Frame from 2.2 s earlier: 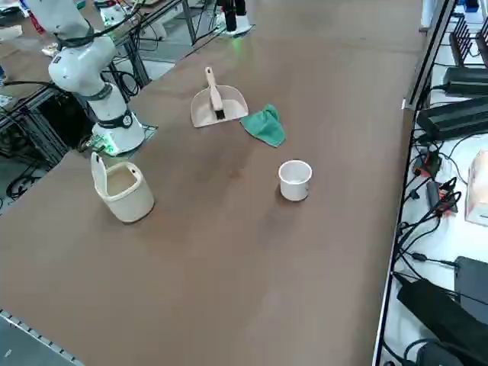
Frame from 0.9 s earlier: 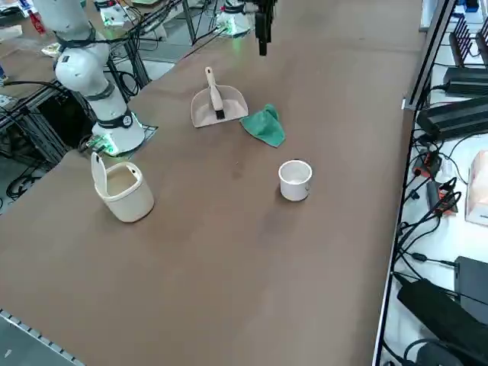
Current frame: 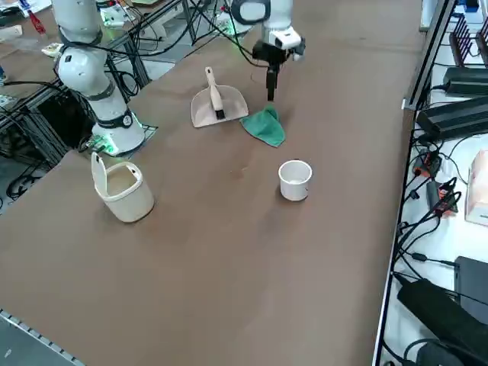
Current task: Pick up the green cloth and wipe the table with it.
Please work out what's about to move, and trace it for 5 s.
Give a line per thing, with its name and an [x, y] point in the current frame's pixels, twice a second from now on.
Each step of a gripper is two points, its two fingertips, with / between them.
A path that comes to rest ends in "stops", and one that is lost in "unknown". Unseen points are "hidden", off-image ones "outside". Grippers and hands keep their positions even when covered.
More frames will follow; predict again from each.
green cloth: [265, 126] [265, 126] [265, 126] [265, 128] [265, 132] [265, 136] [251, 155] [237, 173] [227, 187] [232, 182] [241, 164]
gripper: [270, 100]/[274, 88] [266, 114]/[271, 102] [263, 118]/[268, 106] [264, 119]/[266, 114] [268, 118]/[269, 117] [258, 120]/[258, 119] [240, 133]/[241, 132] [221, 155]/[222, 154] [219, 171]/[220, 170] [228, 166]/[229, 164] [243, 148]/[244, 147]

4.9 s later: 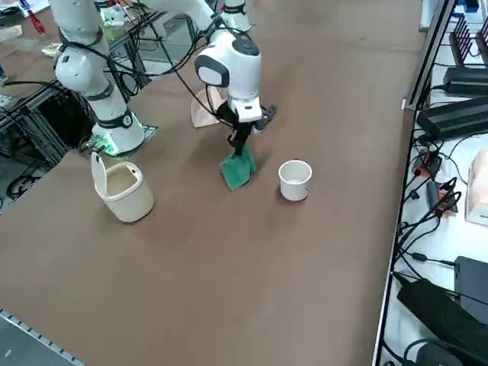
green cloth: [238, 167] [249, 153] [249, 156] [237, 175] [229, 187] [235, 178] [240, 168] [243, 162] [246, 156] [243, 159] [241, 161]
gripper: [240, 153]/[241, 151] [253, 132]/[255, 131] [249, 148]/[250, 147] [235, 178]/[236, 176] [220, 196]/[221, 194] [225, 188]/[226, 186] [241, 160]/[242, 159] [253, 129]/[254, 128] [250, 137]/[251, 136] [229, 168]/[230, 167] [234, 150]/[234, 148]

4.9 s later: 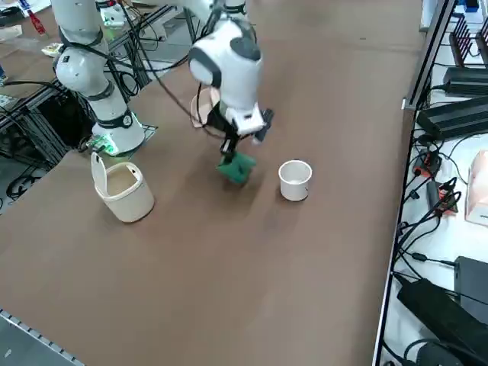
green cloth: [236, 168] [256, 140] [275, 112] [284, 102] [283, 111] stops
gripper: [229, 159]/[229, 158] [256, 116]/[257, 115] [275, 84]/[276, 83] [278, 87]/[279, 86] [276, 97]/[277, 96] [273, 110]/[274, 109] [277, 104]/[286, 96] [291, 69]/[304, 57] [298, 45]/[311, 31] [290, 29]/[301, 15] [267, 23]/[277, 6]

